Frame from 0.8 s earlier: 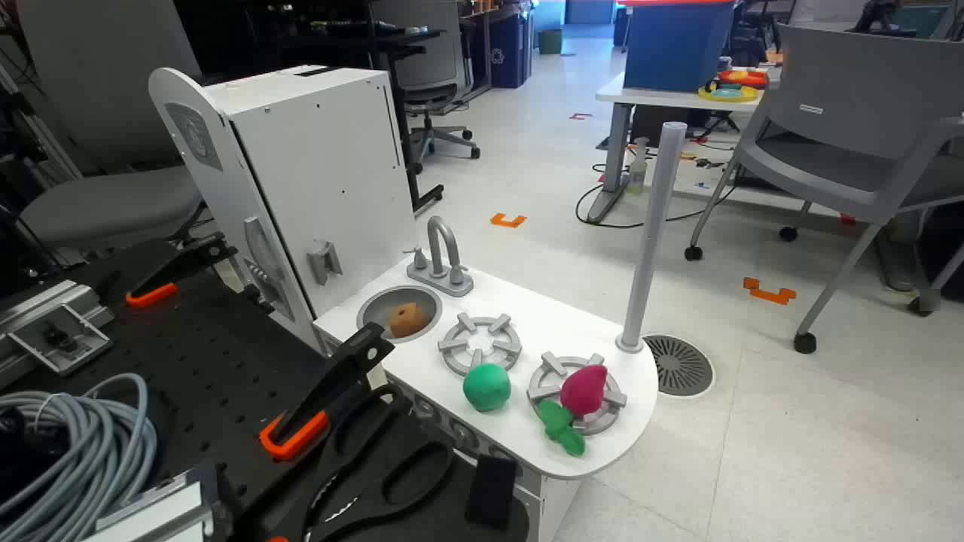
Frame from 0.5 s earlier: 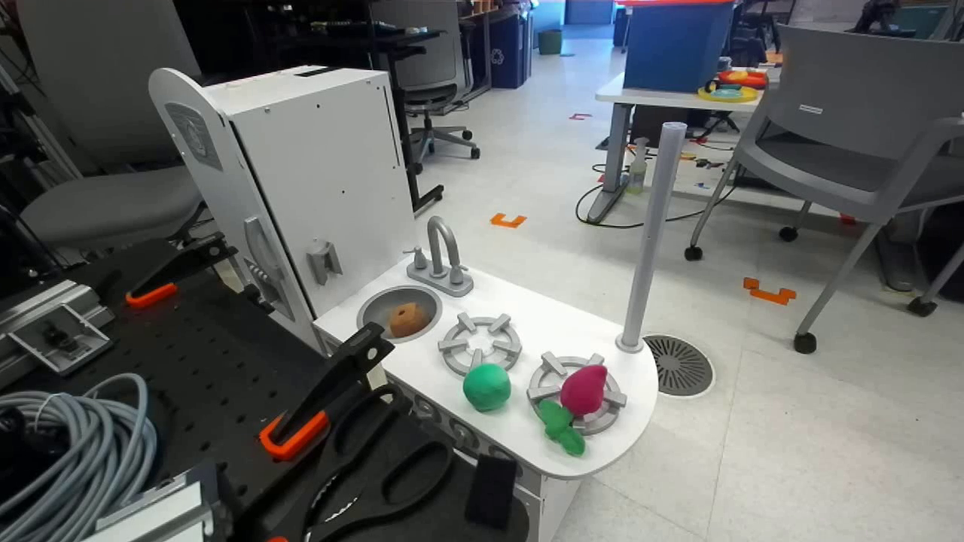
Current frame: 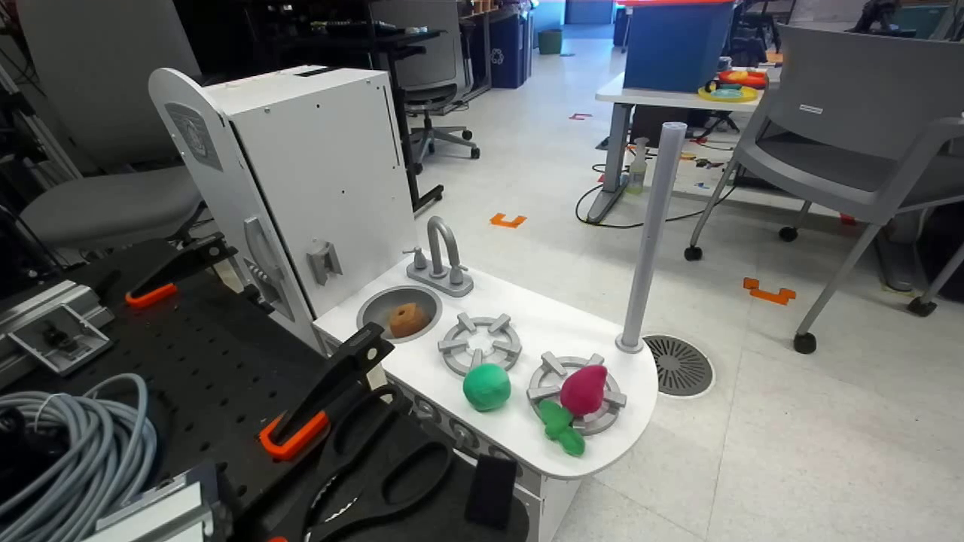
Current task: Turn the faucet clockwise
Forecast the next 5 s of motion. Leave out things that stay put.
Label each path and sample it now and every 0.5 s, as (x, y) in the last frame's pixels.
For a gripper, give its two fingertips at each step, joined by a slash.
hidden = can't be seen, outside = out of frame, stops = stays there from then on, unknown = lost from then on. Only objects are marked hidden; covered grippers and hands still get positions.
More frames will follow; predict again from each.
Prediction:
robot gripper: outside (443, 129)/(533, 139) (437, 177)/(517, 183) (430, 227)/(500, 230) (424, 271)/(483, 269) (420, 269)/(472, 257) (417, 265)/(465, 246) (413, 265)/(461, 247) (401, 265)/(452, 256) (396, 262)/(448, 259) (409, 269)/(463, 276)

